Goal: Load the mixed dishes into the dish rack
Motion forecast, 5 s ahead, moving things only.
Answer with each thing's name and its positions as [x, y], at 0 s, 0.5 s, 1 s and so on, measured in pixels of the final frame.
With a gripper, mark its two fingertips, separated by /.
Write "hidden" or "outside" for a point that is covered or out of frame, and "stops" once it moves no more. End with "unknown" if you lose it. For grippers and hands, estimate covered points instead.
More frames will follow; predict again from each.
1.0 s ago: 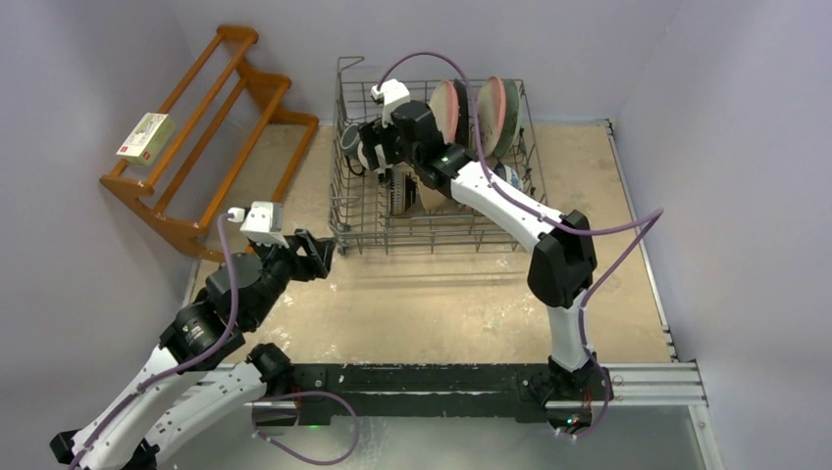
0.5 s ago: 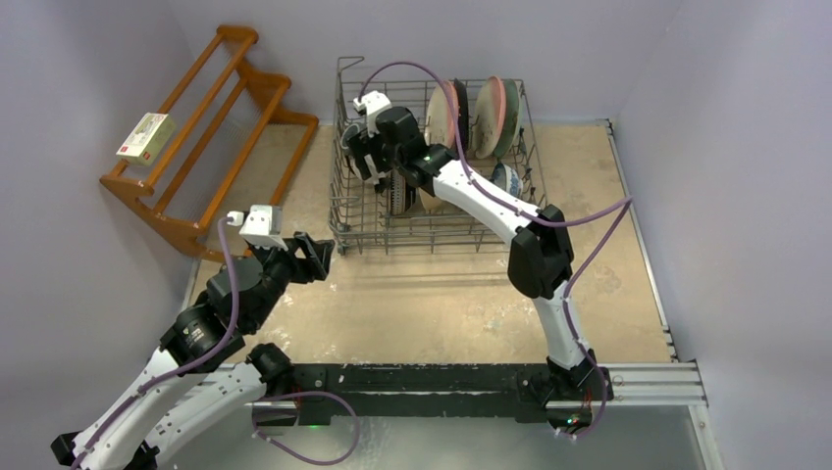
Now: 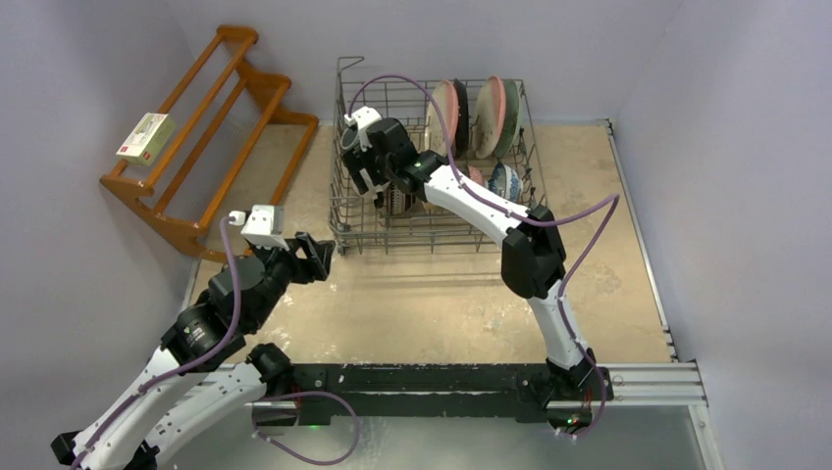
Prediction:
robot's left gripper: [302, 237]/[333, 240] [303, 237]/[334, 240] [305, 238]/[336, 241] [306, 238]/[337, 242] [306, 238]/[336, 242] [306, 238]/[337, 241] [308, 238]/[344, 241] [316, 220]/[356, 224] [330, 199]/[364, 202] [315, 177]/[344, 176] [315, 177]/[338, 175]
robot's right gripper: [357, 178]/[384, 159] [353, 180]/[380, 161] [349, 179]/[378, 159] [343, 175]/[373, 154] [346, 175]/[378, 156] [354, 153]/[390, 139] [397, 157]/[438, 147] [448, 157]/[492, 154] [498, 173]/[539, 179] [523, 180]/[560, 192] [525, 183]/[558, 196]

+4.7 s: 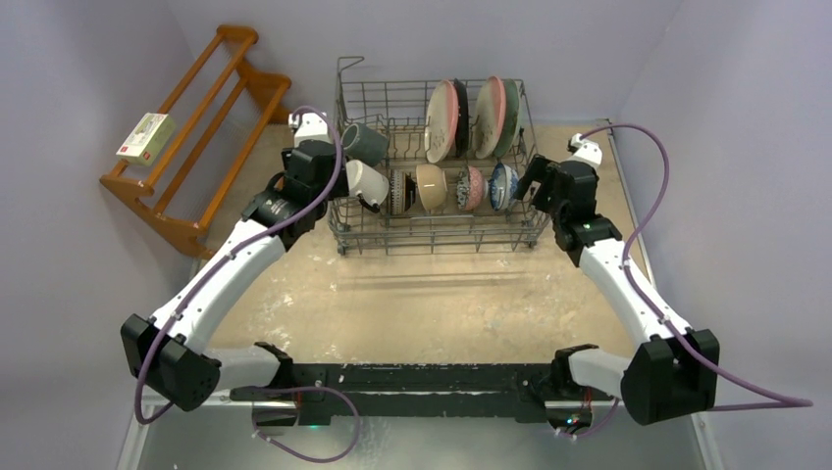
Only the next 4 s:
white mug with black handle: [363, 183] [363, 183] [362, 184] [359, 187] [356, 196] [354, 204] stops
wire dish rack: [435, 168] [435, 168] [435, 168] [433, 172] [430, 179] [429, 187] stops
robot's left gripper: [310, 176]/[337, 174] [323, 175]/[336, 174] [331, 181]/[334, 181] [329, 181]/[332, 180] [325, 195]/[328, 195] [322, 207]/[325, 206] [309, 202]/[331, 199] [289, 185]/[324, 181] [277, 182]/[317, 177]
robot's right gripper: [523, 181]/[558, 193] [527, 184]/[557, 196] [532, 192]/[549, 199] [540, 198]/[541, 198] [537, 209]/[539, 210] [537, 221]/[538, 221] [535, 200]/[557, 210] [542, 158]/[576, 175] [550, 144]/[585, 153]

